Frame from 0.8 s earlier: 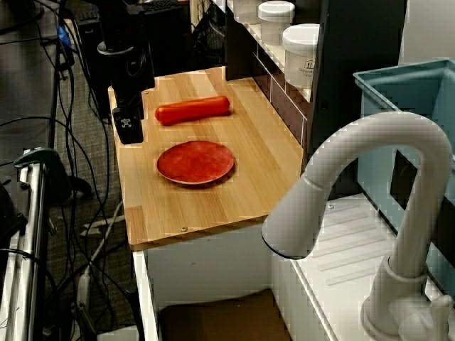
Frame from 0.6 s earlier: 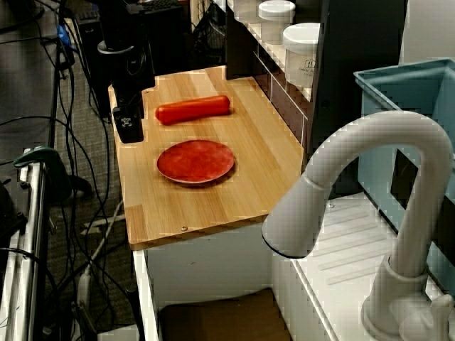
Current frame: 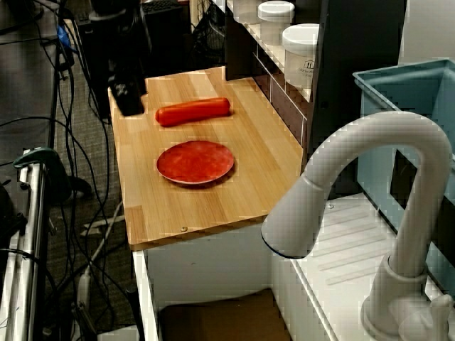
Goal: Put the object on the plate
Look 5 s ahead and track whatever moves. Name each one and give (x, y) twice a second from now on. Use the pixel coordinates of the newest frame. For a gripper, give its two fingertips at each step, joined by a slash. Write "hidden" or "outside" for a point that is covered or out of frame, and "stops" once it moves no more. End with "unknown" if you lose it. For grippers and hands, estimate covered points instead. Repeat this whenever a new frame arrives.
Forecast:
red toy sausage: (193, 111) (193, 111) (193, 111) (193, 111) (193, 111) (193, 111) (193, 111) (193, 111) (193, 111) (193, 109) (190, 96)
black robot gripper: (133, 113)/(132, 92) (158, 88)/(154, 71) (181, 71)/(175, 55) (199, 64)/(192, 49) (193, 75)/(186, 61) (191, 94)/(183, 81) (191, 106)/(182, 91) (190, 116)/(182, 99) (190, 123)/(182, 105) (189, 120)/(184, 107) (186, 108)/(181, 95)

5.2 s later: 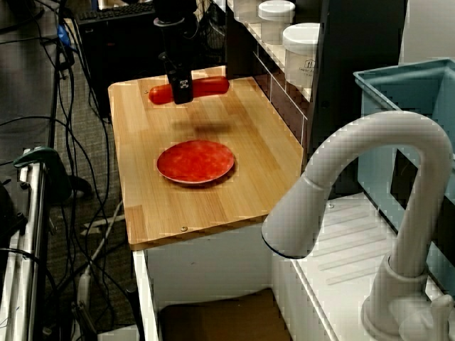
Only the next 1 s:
red toy sausage: (189, 90) (187, 96) (187, 109)
black robot gripper: (184, 102)/(180, 90) (181, 110)/(176, 97) (180, 124)/(176, 111)

